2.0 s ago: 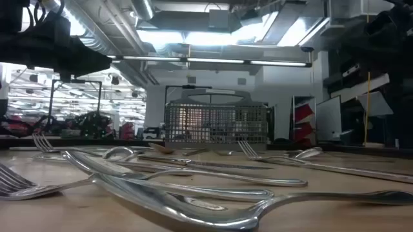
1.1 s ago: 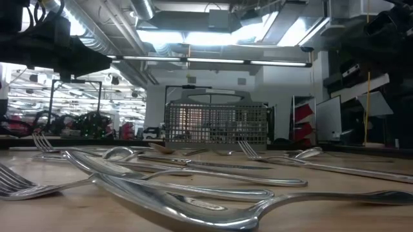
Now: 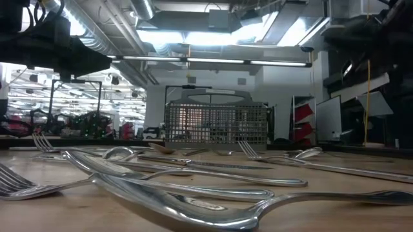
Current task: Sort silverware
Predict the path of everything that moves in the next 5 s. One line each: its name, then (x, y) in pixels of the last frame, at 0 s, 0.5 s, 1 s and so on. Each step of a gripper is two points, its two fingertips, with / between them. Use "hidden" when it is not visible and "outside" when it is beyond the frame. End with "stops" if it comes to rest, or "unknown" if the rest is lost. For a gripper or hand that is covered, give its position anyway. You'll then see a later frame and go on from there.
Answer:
silver spoon: (298, 153) (298, 153) (298, 153) (298, 153) (298, 153) (298, 153) (299, 152) (302, 144) (294, 105) (282, 84) (280, 79)
robot's right gripper: (323, 39)/(323, 39) (325, 13)/(325, 14) (280, 31)/(284, 38) (283, 107)/(291, 109) (296, 141)/(305, 141) (300, 154)/(309, 152) (302, 157)/(303, 156) (305, 143)/(305, 143) (298, 104)/(298, 104) (282, 84)/(282, 83) (284, 81)/(284, 81)

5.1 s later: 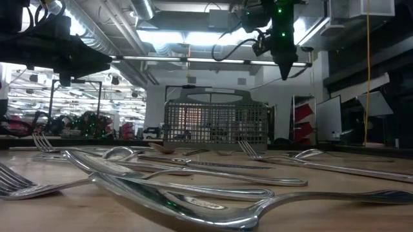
silver spoon: (281, 78) (273, 80) (266, 96) (260, 111) (257, 119) stops
robot's left gripper: (110, 67)/(112, 62) (110, 68)/(112, 62) (110, 67)/(112, 62) (110, 68)/(112, 62) (110, 65)/(112, 59) (108, 34)/(107, 23) (100, 45)/(102, 29) (79, 109)/(73, 104) (73, 140)/(68, 141) (74, 152)/(69, 155) (69, 156)/(69, 157)
robot's right gripper: (285, 79)/(285, 79) (275, 78)/(274, 78) (269, 96)/(268, 95) (266, 101)/(263, 100) (262, 99)/(257, 97) (255, 93)/(251, 90) (265, 74)/(264, 70) (268, 69)/(268, 70) stops

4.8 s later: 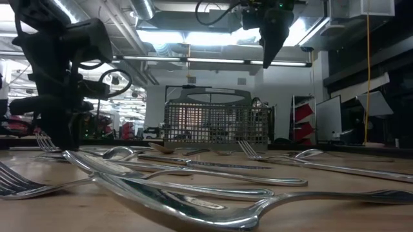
silver spoon: (256, 121) (256, 121) (256, 121) (256, 121) (258, 121) (259, 121) (261, 121) (261, 121) (262, 121) stops
silver fork: (85, 148) (74, 144) (110, 105) (143, 75) (156, 86) (170, 97) (176, 102) (177, 103) (179, 104) (181, 104) (184, 112)
gray cutlery basket: (216, 122) (216, 122) (216, 122) (217, 122) (219, 122) (221, 122) (222, 122) (223, 122) (223, 122) (223, 122) (226, 122)
robot's left gripper: (69, 156)/(65, 158) (79, 143)/(79, 143) (127, 83)/(127, 83) (149, 60)/(149, 61) (159, 79)/(158, 79) (169, 92)/(168, 93) (173, 94)/(173, 94) (174, 94)/(173, 94) (176, 93)/(172, 96) (177, 91)/(172, 95) (177, 75)/(172, 81)
robot's right gripper: (266, 67)/(266, 68) (273, 62)/(272, 64) (276, 46)/(277, 48) (274, 47)/(275, 49) stops

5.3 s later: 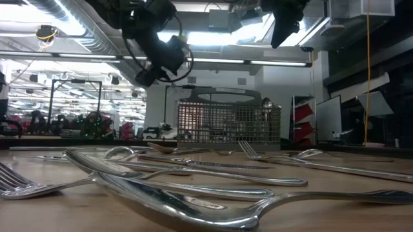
robot's left gripper: (175, 76)/(171, 81) (172, 79)/(167, 84) (137, 98)/(135, 103) (111, 115)/(111, 114) (120, 115)/(119, 114) (121, 115)/(120, 114) (123, 115)/(122, 114) (124, 115)/(123, 114) (124, 115)/(123, 114) (113, 115)/(111, 114) (112, 115)/(109, 114)
robot's right gripper: (273, 46)/(274, 48) (273, 46)/(274, 48) (286, 50)/(290, 53) (289, 97)/(296, 99) (296, 132)/(304, 133) (289, 140)/(297, 142) (286, 154)/(294, 156) (300, 160)/(308, 161) (305, 161)/(308, 161) (291, 152)/(295, 152) (288, 149)/(291, 150)

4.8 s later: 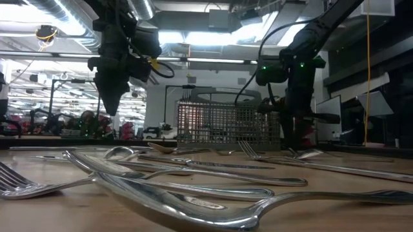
silver table knife: (296, 153) (292, 153) (287, 150) (253, 143) (222, 152) (217, 153) (217, 153) (217, 153) (217, 152) (216, 152) (215, 149)
shiny silver spoon: (316, 155) (319, 155) (326, 155) stops
long silver fork: (323, 166) (323, 166) (323, 166) (319, 166) (300, 163) stops
robot's right gripper: (289, 150)/(292, 151) (284, 148)/(287, 149) (281, 148)/(284, 149) (246, 131)/(249, 132) (212, 95)/(214, 97) (211, 97)/(213, 99) (205, 113)/(213, 120) (203, 138)/(210, 140) (203, 147)/(210, 147) (205, 156)/(212, 155) (211, 156)/(212, 156)

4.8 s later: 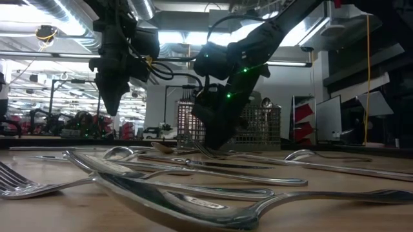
silver table knife: (216, 152) (214, 143) (212, 132) (213, 113) (213, 93) (212, 91) (210, 101) (210, 113) (210, 125) stops
robot's left gripper: (112, 115)/(110, 114) (111, 115)/(109, 114) (106, 99)/(103, 97) (105, 70)/(104, 67) (105, 66)/(104, 63) (105, 66)/(104, 63) (105, 66)/(104, 63) (105, 66)/(104, 63) (92, 74)/(92, 71) (79, 112)/(78, 111) (77, 136)/(75, 136)
robot's right gripper: (209, 156)/(213, 155) (209, 155)/(211, 155) (205, 124)/(206, 124) (205, 67)/(207, 68) (209, 77)/(210, 78) (205, 86)/(206, 86) (204, 99)/(207, 98) (203, 97)/(208, 96) (198, 63)/(204, 63) (210, 32)/(215, 35) (209, 35)/(214, 38)

